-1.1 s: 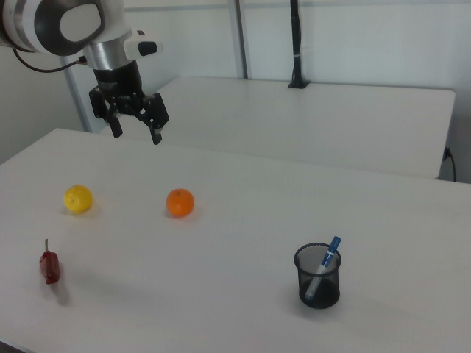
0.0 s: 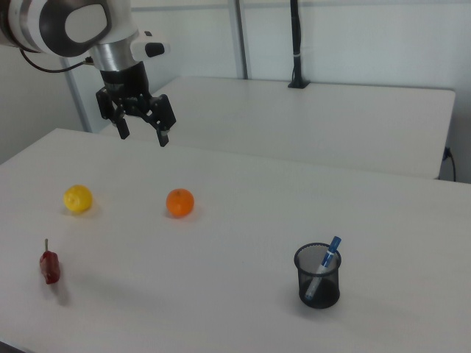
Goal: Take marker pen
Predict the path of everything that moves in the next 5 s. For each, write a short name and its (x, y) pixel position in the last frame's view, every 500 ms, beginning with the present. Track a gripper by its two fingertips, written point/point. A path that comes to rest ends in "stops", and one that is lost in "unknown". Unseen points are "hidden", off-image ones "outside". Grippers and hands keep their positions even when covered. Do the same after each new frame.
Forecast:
blue and white marker pen: (322, 268) (322, 268) (322, 268) (322, 268) (322, 268) (322, 268) (322, 268) (325, 264) (330, 257) (334, 251) (300, 217)
black mesh pen holder: (318, 276) (318, 276) (318, 276) (318, 276) (318, 276) (318, 276) (318, 276) (320, 278) (324, 281) (328, 284) (329, 285)
gripper: (164, 145)/(129, 139) (202, 146)/(166, 137) (244, 149)/(209, 142) (295, 169)/(261, 161) (327, 197)/(295, 188) (337, 222)/(311, 213) (348, 240)/(325, 234) (348, 248)/(334, 244) (345, 247)/(339, 245) (348, 231)/(341, 229) (336, 182)/(329, 180)

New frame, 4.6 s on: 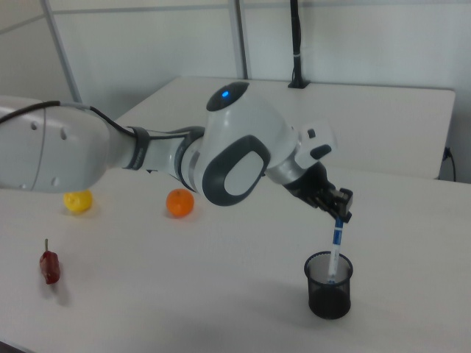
blue and white marker pen: (336, 249) (289, 207) (237, 189) (179, 201) (121, 212) (117, 222) (120, 231) (123, 238) stops
gripper: (349, 221)/(342, 220) (324, 172)/(317, 169) (241, 151)/(235, 149) (162, 167)/(157, 165) (136, 190)/(131, 188) (132, 207)/(127, 205) (139, 214)/(134, 213) (140, 218)/(135, 216) (145, 220)/(130, 217) (153, 210)/(125, 204) (148, 173)/(118, 167)

